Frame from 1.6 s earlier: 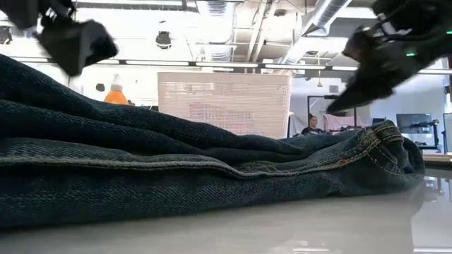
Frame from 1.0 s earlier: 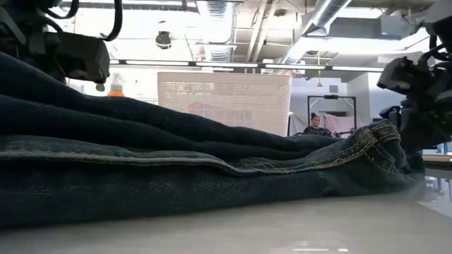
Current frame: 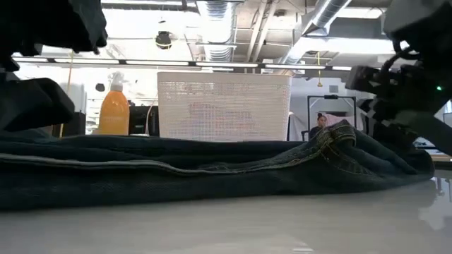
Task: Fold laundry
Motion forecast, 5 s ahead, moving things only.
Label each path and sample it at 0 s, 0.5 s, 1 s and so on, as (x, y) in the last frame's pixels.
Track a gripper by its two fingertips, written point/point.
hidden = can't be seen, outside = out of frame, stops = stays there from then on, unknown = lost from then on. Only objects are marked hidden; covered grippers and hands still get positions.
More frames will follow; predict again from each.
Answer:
blue denim jeans: (191, 168) (189, 164) (188, 160) (187, 157) (187, 157) (187, 157) (187, 158) (200, 151) (312, 126) (339, 120) (339, 114)
robot's left gripper: outside outside (86, 108)/(71, 97) (49, 162)/(37, 162) (102, 121)/(95, 118) (159, 103)/(148, 97) (150, 159)/(135, 161) (155, 156)/(145, 156) (297, 157)/(309, 146) (344, 81)/(362, 74) (317, 141)/(340, 139)
robot's right gripper: (353, 170)/(353, 169) (366, 151)/(365, 150) (314, 88)/(314, 88) (300, 165)/(300, 165) (310, 118)/(310, 118) (344, 128)/(353, 134) (343, 161)/(356, 172) (340, 129)/(341, 130) (346, 37)/(346, 39) (341, 28)/(340, 29) (323, 13)/(323, 15)

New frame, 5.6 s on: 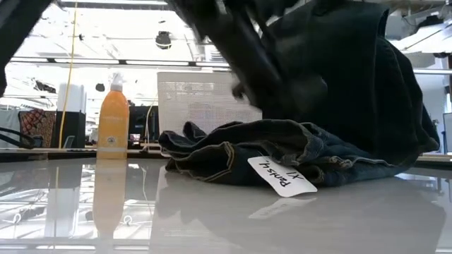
blue denim jeans: (331, 109) (323, 107) (307, 117) (300, 128) (298, 133) (300, 133) (318, 134) (318, 135) (318, 136) (315, 138) (312, 138)
robot's left gripper: (289, 119)/(305, 126) (161, 81)/(169, 85) (155, 153)/(162, 150) (157, 157)/(162, 157) (152, 162)/(156, 163) (156, 163)/(162, 165) (161, 162)/(168, 163) (167, 158)/(175, 158) (172, 156)/(181, 156) (172, 160)/(179, 161) (178, 162)/(187, 161)
robot's right gripper: (318, 13)/(317, 15) (310, 2)/(310, 4) (267, 29)/(267, 30) (232, 56)/(235, 62) (276, 20)/(278, 30) (251, 106)/(251, 106) (237, 41)/(237, 42) (210, 124)/(210, 124) (227, 69)/(227, 69) (200, 139)/(201, 139) (201, 124)/(202, 124)

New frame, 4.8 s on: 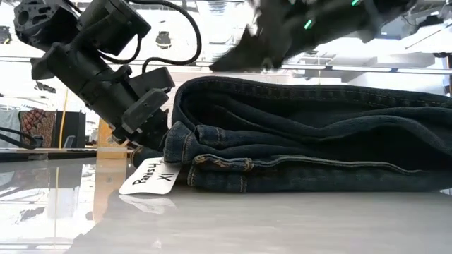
blue denim jeans: (312, 138) (311, 139) (309, 139) (307, 142) (305, 144) (306, 145) (307, 150) (307, 150) (307, 150) (308, 151) (310, 153)
robot's left gripper: (175, 162)/(183, 162) (172, 155)/(180, 154) (188, 94)/(196, 86) (220, 143)/(232, 141) (216, 102)/(226, 97) (234, 99)/(240, 85) (207, 171)/(211, 165) stops
robot's right gripper: (209, 73)/(209, 74) (199, 128)/(200, 128) (235, 72)/(235, 73) (240, 151)/(240, 151) (256, 60)/(256, 61) (291, 108)/(291, 109) (304, 156)/(304, 156) (296, 127)/(296, 127) (313, 24)/(312, 24) (278, 149)/(277, 148) (288, 173)/(287, 173)

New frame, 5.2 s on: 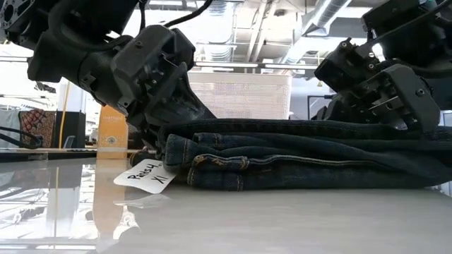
blue denim jeans: (311, 154) (320, 150) (323, 149) (323, 149) (323, 152) (364, 153) (377, 152) (385, 151) stops
robot's left gripper: (207, 166)/(212, 159) (188, 103)/(190, 95) (186, 116)/(192, 112) (191, 112)/(197, 106) (190, 112)/(197, 106) (190, 114)/(195, 108) (190, 114)/(195, 108) (192, 113)/(196, 107) (257, 25)/(262, 14) (213, 44)/(222, 43) (201, 99)/(210, 101)
robot's right gripper: (292, 170)/(291, 170) (305, 165)/(305, 164) (297, 89)/(297, 89) (266, 109)/(266, 110) (267, 164)/(268, 164) (322, 172)/(322, 172) (342, 162)/(343, 162) (334, 136)/(335, 136) (326, 79)/(326, 79) (324, 85)/(323, 85) (330, 123)/(330, 123)

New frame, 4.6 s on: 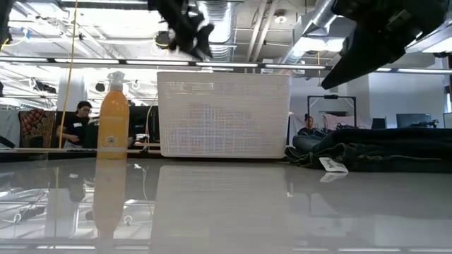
dark navy garment: hidden hidden hidden hidden hidden hidden hidden hidden (226, 73) (208, 53) (163, 72)
robot's left gripper: (205, 62)/(214, 60) (200, 104)/(208, 107) (208, 113)/(209, 114) (223, 13)/(223, 13) (203, 14)/(203, 14) (206, 98)/(210, 100) (199, 118)/(206, 123) (217, 114)/(217, 114) outside outside outside
robot's right gripper: (322, 86)/(322, 86) (332, 128)/(331, 128) (330, 125)/(330, 125) (318, 79)/(318, 80) (306, 66)/(306, 67) (308, 94)/(308, 94) (302, 114)/(302, 114) (302, 114)/(302, 114) (307, 77)/(307, 77) outside outside

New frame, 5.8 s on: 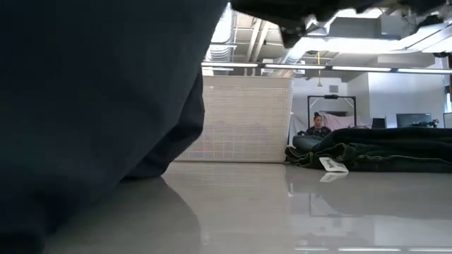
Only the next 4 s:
dark navy garment: (92, 102) (92, 106) (93, 109) (99, 120) (120, 128) (140, 136) (150, 142) (144, 145) (138, 148)
robot's left gripper: (208, 9)/(208, 9) (207, 26)/(207, 26) (216, 10)/(216, 10) (216, 38)/(209, 26) (183, 65)/(177, 49) (156, 123)/(155, 113) (144, 163)/(143, 160) (163, 98)/(163, 98) (156, 56)/(156, 56)
robot's right gripper: outside/(228, 0) outside/(227, 8) (213, 34)/(219, 51) (247, 46)/(247, 47) (327, 93)/(327, 94) (324, 104)/(323, 106) (325, 103)/(324, 104) (332, 88)/(329, 92) (317, 66)/(311, 72)

